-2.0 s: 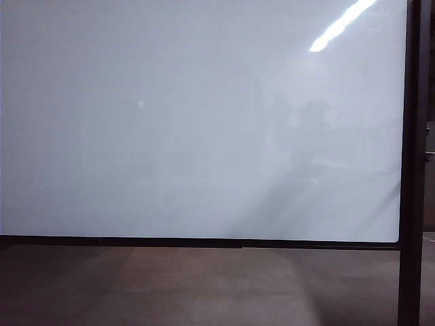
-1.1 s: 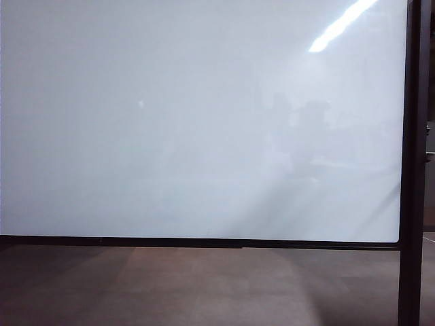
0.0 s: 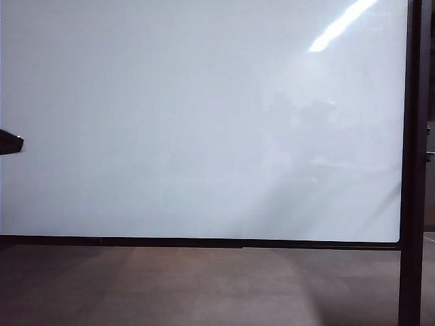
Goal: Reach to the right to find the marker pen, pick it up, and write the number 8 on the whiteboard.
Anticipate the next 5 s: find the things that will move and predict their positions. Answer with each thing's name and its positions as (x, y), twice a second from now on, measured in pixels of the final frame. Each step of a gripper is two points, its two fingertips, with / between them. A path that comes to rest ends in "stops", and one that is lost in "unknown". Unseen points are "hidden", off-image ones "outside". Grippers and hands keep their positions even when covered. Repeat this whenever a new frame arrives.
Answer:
robot's left gripper: (21, 107)/(21, 107) (21, 106)/(21, 106) (24, 106)/(24, 106) (24, 106)/(24, 106) (24, 106)/(24, 106) (24, 106)/(24, 106) (24, 106)/(24, 106) (24, 106)/(24, 106) (24, 106)/(24, 106) (22, 107)/(22, 107) outside
robot's right gripper: outside outside outside (434, 109)/outside (423, 134)/outside (417, 146)/outside (421, 147)/outside (431, 147)/outside outside outside outside

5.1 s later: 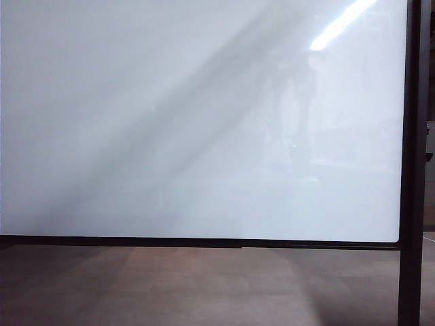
marker pen: hidden hidden hidden hidden hidden hidden (274, 9) (287, 32) (312, 28) (335, 22) hidden
robot's right gripper: outside outside outside outside outside outside (279, 2)/(284, 5) (291, 17)/(296, 20) (322, 15)/(327, 17) (335, 3)/(340, 5) outside

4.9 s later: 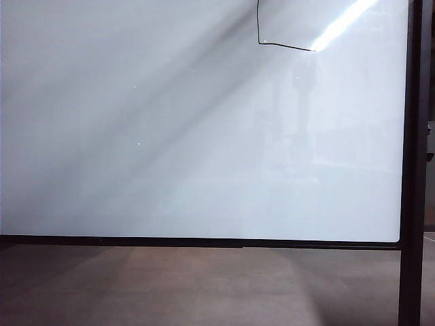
marker pen: hidden hidden hidden hidden hidden hidden (332, 3) (333, 34) (330, 39) (293, 7) (279, 1)
robot's right gripper: outside outside outside outside outside outside (336, 2)/(341, 3) (332, 31)/(338, 33) (334, 32)/(339, 34) outside outside

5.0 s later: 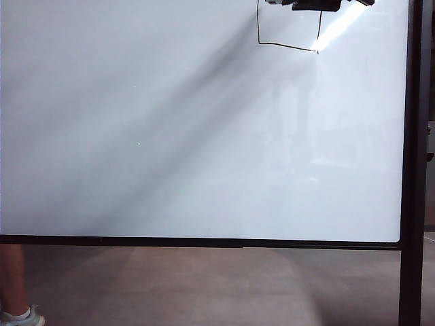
marker pen: (279, 1) hidden (273, 2) (295, 4) (332, 1) (338, 2) hidden hidden hidden hidden hidden
robot's right gripper: outside outside outside outside/(304, 2) (336, 0)/(341, 2) outside outside outside outside outside outside

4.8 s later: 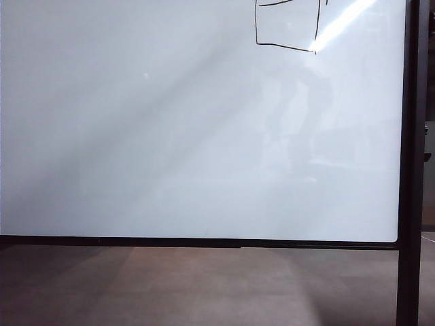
marker pen: hidden hidden hidden hidden hidden hidden hidden hidden (411, 1) (406, 35) (408, 52)
robot's right gripper: outside outside outside outside outside outside outside outside outside/(421, 0) (418, 38)/(425, 42) (426, 61)/(433, 64)

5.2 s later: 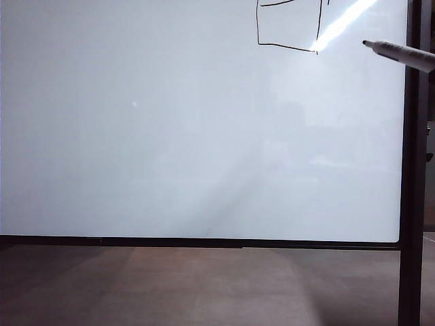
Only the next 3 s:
robot's right gripper: (426, 60)/(433, 63) (427, 56)/(434, 59) outside outside outside stops

